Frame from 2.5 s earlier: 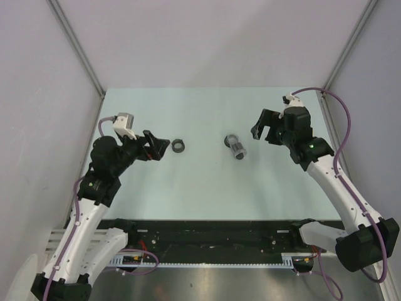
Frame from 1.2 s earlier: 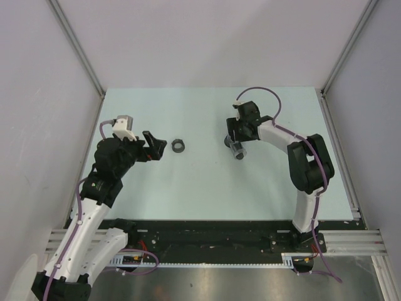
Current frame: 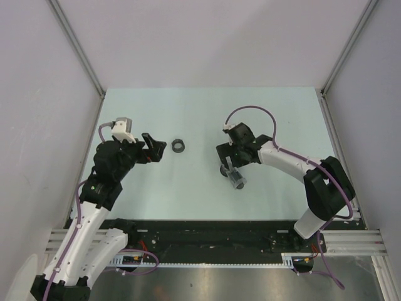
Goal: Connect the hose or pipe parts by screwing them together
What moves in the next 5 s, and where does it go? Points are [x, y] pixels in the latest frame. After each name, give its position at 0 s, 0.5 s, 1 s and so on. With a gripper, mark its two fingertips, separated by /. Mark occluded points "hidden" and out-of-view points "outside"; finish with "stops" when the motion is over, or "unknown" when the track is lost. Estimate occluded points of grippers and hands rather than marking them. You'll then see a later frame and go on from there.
clear elbow pipe with grey collar: [233, 176] [233, 176] [233, 176] [233, 175] [230, 162] [226, 149] [220, 141] [218, 140] [223, 140] [233, 144] [243, 152]
robot's left gripper: [145, 142]/[165, 142] [145, 142]/[165, 142] [144, 143]/[164, 142] [144, 143]/[164, 142] [147, 148]/[167, 147] [166, 147]/[179, 146] [190, 144]/[195, 144] [205, 152]/[209, 152] [210, 154]/[216, 153] [174, 136]/[193, 135] [172, 139]/[189, 144]
robot's right gripper: [224, 169]/[243, 162] [221, 170]/[238, 162] [221, 171]/[236, 164] [223, 172]/[236, 166] [221, 158]/[234, 152] [213, 140]/[225, 133] [208, 138]/[214, 133] [209, 134]/[213, 128] [210, 135]/[214, 128] [224, 142]/[232, 134] [231, 149]/[241, 141]

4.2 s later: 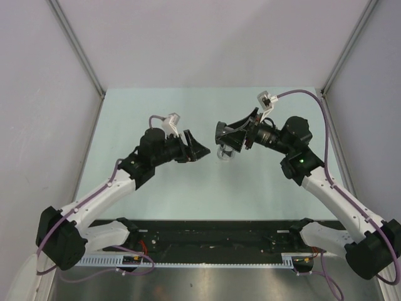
dark grey threaded ring fitting: hidden [178, 146] [178, 146] [178, 146] [178, 146] [178, 147] [178, 147] [177, 147] [177, 147] [183, 145] [195, 143]
clear elbow pipe with grey collar: [226, 139] [238, 148] [243, 152] [243, 151] [244, 152] [245, 152] [246, 152] [248, 151] [249, 150] [242, 149] [229, 147]
robot's left gripper: [196, 150]/[209, 149] [174, 139]/[193, 141] [171, 139]/[188, 144] [170, 139]/[185, 143] [173, 141]/[185, 145] [172, 143]/[184, 147] [170, 143]/[182, 147] [171, 143]/[183, 147] [173, 143]/[182, 146] [177, 143]/[186, 145] [194, 135]/[200, 135]
robot's right gripper: [217, 136]/[223, 128] [229, 147]/[238, 139] [231, 150]/[241, 141] [232, 149]/[242, 140] [233, 149]/[243, 141] [234, 149]/[244, 141] [233, 149]/[244, 142] [237, 146]/[248, 141] [237, 146]/[248, 141] [237, 146]/[247, 140] [224, 151]/[232, 138]

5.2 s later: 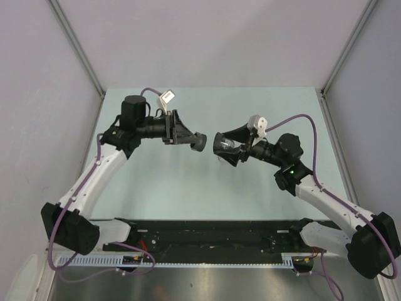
dark grey threaded ring fitting: [199, 142] [197, 139] [199, 139] [207, 144] [208, 142] [206, 141] [207, 144] stops
robot's left gripper: [194, 140]/[199, 140] [193, 137]/[194, 137] [197, 139]/[197, 139] [207, 145]/[208, 145] [204, 138]/[204, 139] [204, 140]/[204, 138] [205, 142]/[204, 140] [205, 145]/[205, 142] [205, 147]/[206, 145] [207, 151]/[208, 149] [206, 147]/[206, 145]
robot's right gripper: [214, 150]/[221, 135] [215, 147]/[219, 129] [223, 144]/[224, 125] [223, 142]/[224, 124] [222, 149]/[226, 129] [214, 157]/[219, 135] [211, 160]/[217, 138] [211, 159]/[216, 137] [210, 159]/[215, 138] [213, 163]/[217, 142] [212, 159]/[216, 137]

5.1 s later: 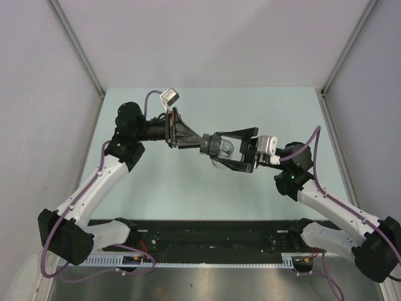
dark grey threaded ring fitting: [206, 144] [203, 137] [204, 138] [204, 138] [203, 139] [202, 139] [202, 139] [201, 140] [200, 143] [202, 147] [204, 150]
clear elbow pipe with grey collar: [222, 150] [218, 144] [218, 145] [218, 146] [217, 147] [216, 148] [215, 149] [213, 149] [210, 151] [210, 154] [212, 157]
robot's left gripper: [205, 144]/[205, 141] [201, 137]/[200, 135] [201, 136]/[201, 135] [201, 136]/[200, 134] [201, 138]/[201, 137] [201, 139]/[200, 138] [200, 139]/[200, 139] [199, 139]/[200, 140] [198, 141]/[200, 144] [199, 143]/[201, 149] [203, 146]/[204, 154]
robot's right gripper: [211, 155]/[216, 133] [210, 146]/[213, 126] [211, 146]/[214, 127] [210, 147]/[212, 128] [208, 148]/[211, 129] [208, 148]/[210, 130] [207, 148]/[209, 131] [205, 148]/[207, 132] [204, 152]/[205, 137] [205, 154]/[205, 141] [208, 157]/[207, 145]

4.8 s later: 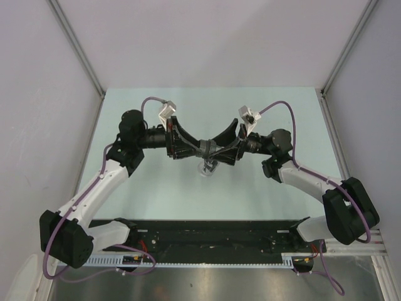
dark grey threaded ring fitting: [204, 149] [206, 152] [209, 153] [211, 153] [210, 152] [209, 151] [208, 150] [207, 149] stops
clear elbow pipe with grey collar: [211, 156] [214, 159] [217, 159] [220, 160] [221, 158] [220, 156] stops
robot's left gripper: [202, 145]/[203, 152] [204, 147]/[205, 156] [208, 148]/[209, 159] [210, 148]/[212, 161] [210, 147]/[212, 161] [207, 145]/[211, 159] [207, 145]/[210, 158] [206, 144]/[209, 157] [204, 141]/[208, 153] [204, 139]/[209, 154] [203, 139]/[210, 156]
robot's right gripper: [207, 156]/[206, 143] [210, 158]/[208, 146] [214, 158]/[210, 147] [217, 158]/[213, 148] [217, 156]/[213, 148] [214, 153]/[211, 147] [214, 152]/[211, 147] [213, 150]/[210, 148] stops

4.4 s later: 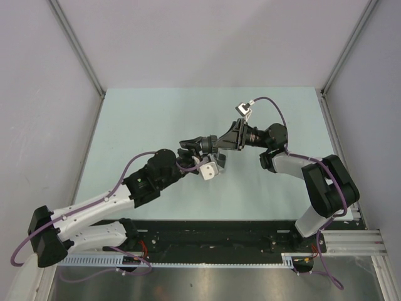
dark grey threaded ring fitting: [206, 145] [206, 147] [206, 149] [206, 150] [207, 148] [209, 144] [204, 144] [199, 146] [198, 147] [197, 146] [200, 144]
clear elbow pipe with grey collar: [219, 153] [218, 154] [218, 156] [218, 157] [219, 155] [221, 150] [216, 148] [212, 150] [211, 151] [208, 152] [211, 151]
robot's left gripper: [204, 139]/[209, 153] [203, 139]/[210, 155] [202, 143]/[210, 161] [201, 144]/[210, 162] [199, 138]/[210, 158] [186, 132]/[200, 142] [190, 141]/[196, 139] [195, 146]/[198, 142] [198, 145]/[198, 145] [197, 146]/[197, 146] [202, 150]/[202, 150]
robot's right gripper: [212, 144]/[210, 145] [212, 147]/[210, 147] [213, 149]/[210, 148] [213, 149]/[210, 148] [214, 146]/[211, 146] [216, 145]/[214, 141] [211, 147]/[211, 136] [204, 153]/[205, 139] [203, 153]/[204, 140] [203, 148]/[202, 139] [206, 146]/[204, 142]

